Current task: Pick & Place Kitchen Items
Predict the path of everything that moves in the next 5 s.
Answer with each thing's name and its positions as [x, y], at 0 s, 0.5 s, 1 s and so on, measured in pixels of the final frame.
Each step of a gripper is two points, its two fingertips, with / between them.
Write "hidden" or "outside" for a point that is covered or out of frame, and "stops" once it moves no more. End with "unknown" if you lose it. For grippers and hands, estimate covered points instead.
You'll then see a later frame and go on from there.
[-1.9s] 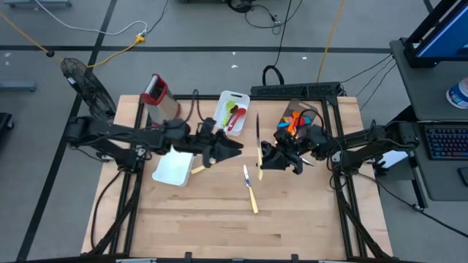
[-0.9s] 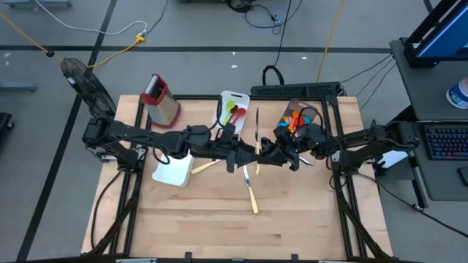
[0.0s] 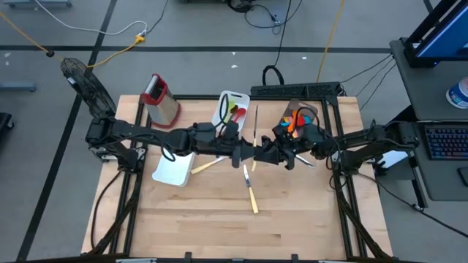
cream-handled knife: [255, 139] [254, 143] [224, 146] [196, 150] [180, 160] [170, 168] [171, 169] [171, 165] stops
robot's left gripper: [263, 149]/[264, 150] [262, 153]/[262, 154] [245, 153]/[246, 154] [205, 154]/[207, 154] [170, 170]/[172, 170] [162, 183]/[164, 184] [163, 186]/[165, 187] [167, 178]/[169, 178] [162, 180]/[164, 180] [160, 176]/[166, 177] [161, 172]/[169, 173]
robot's right gripper: [254, 157]/[252, 156] [256, 163]/[251, 160] [263, 178]/[258, 177] stops

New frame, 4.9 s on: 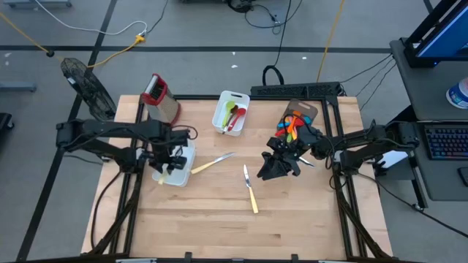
robot's left gripper: [160, 174]/[168, 176] [165, 160]/[173, 160] [181, 141]/[185, 145] [172, 138]/[173, 144] [164, 140]/[163, 148] [161, 142]/[160, 149] [161, 146]/[158, 153] [160, 149]/[157, 157] stops
robot's right gripper: [262, 178]/[258, 176] [259, 175]/[255, 173] [255, 170]/[251, 167] [249, 173]/[246, 167] [250, 176]/[251, 170] [247, 192]/[250, 187] [246, 198]/[251, 195] [246, 195]/[252, 192] [248, 198]/[253, 196] [258, 195]/[264, 193] [270, 192]/[273, 191]

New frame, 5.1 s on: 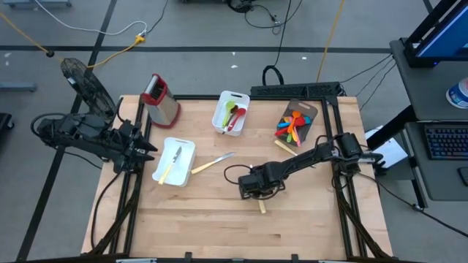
cream-handled knife: [257, 189] [259, 189] [256, 176] [228, 163] [215, 153] [213, 145] [211, 138] [212, 136] [212, 134] [210, 135] [203, 141]
robot's left gripper: [159, 151]/[156, 159] [159, 151]/[156, 159] [162, 151]/[159, 159] [169, 154]/[168, 162] [179, 155]/[179, 162] [200, 158]/[201, 163] [214, 156]/[215, 160] [221, 153]/[222, 156] [223, 155]/[224, 157] [223, 155]/[224, 156] [216, 157]/[218, 158]
robot's right gripper: [272, 192]/[275, 191] [273, 192]/[275, 192] [257, 182]/[259, 182] [226, 172]/[227, 172] [211, 156]/[212, 156] [211, 150]/[211, 149] [212, 146]/[212, 146] [213, 141]/[212, 141] [213, 140]/[212, 139] [213, 141]/[212, 140] [216, 154]/[216, 153]

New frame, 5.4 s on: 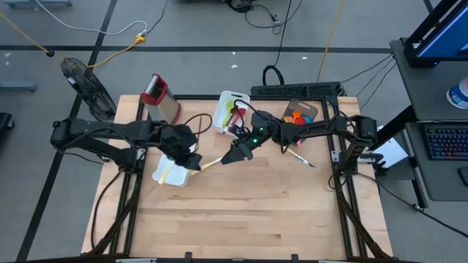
cream-handled knife: [197, 145] [178, 155] [171, 165] [173, 168] [175, 167] stops
robot's left gripper: [200, 168]/[201, 168] [174, 179]/[176, 179] [164, 190]/[167, 190] [161, 194]/[164, 195] [163, 190]/[166, 191] [161, 187]/[166, 188] [157, 184]/[165, 187] [171, 164]/[178, 167] [208, 163]/[212, 167] [212, 162]/[215, 168] [211, 157]/[213, 164]
robot's right gripper: [222, 162]/[221, 161] [226, 164]/[224, 161] [231, 150]/[229, 147] [251, 142]/[250, 138] [261, 145]/[260, 142] [268, 143]/[267, 140] stops

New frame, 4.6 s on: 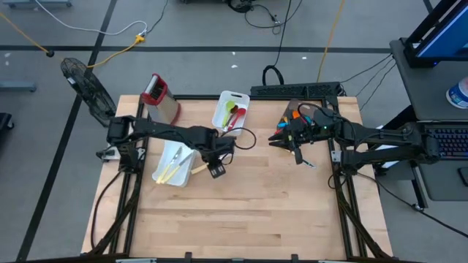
cream-handled knife: [213, 163] [213, 163] [213, 163] [213, 162] [212, 162] [213, 161] [216, 160] [213, 160] [197, 156] [174, 165] [165, 168]
robot's left gripper: [212, 160]/[214, 166] [210, 158]/[213, 164] [210, 156]/[213, 162] [208, 158]/[211, 164] [208, 160]/[211, 165] [210, 163]/[210, 164] [215, 160]/[215, 161] [216, 165]/[217, 165] [195, 155]/[195, 155] [166, 166]/[167, 167] [155, 173]/[156, 173]

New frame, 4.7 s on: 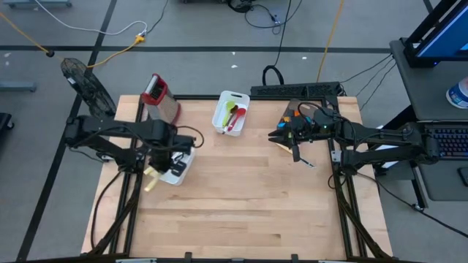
cream-handled knife: [164, 170] [166, 167] [169, 163] stops
robot's left gripper: [159, 173]/[160, 173] [157, 170]/[157, 170] [161, 165]/[162, 166] [158, 161]/[164, 166] [158, 148]/[166, 153] [157, 135]/[165, 138] [169, 120]/[175, 125] stops
robot's right gripper: [269, 139]/[268, 135] [269, 139]/[268, 135] [269, 139]/[268, 136] [269, 139]/[268, 136] [271, 143]/[272, 140] [276, 155]/[276, 152] [288, 168]/[289, 165] [297, 172]/[300, 165] [301, 168]/[307, 163] stops

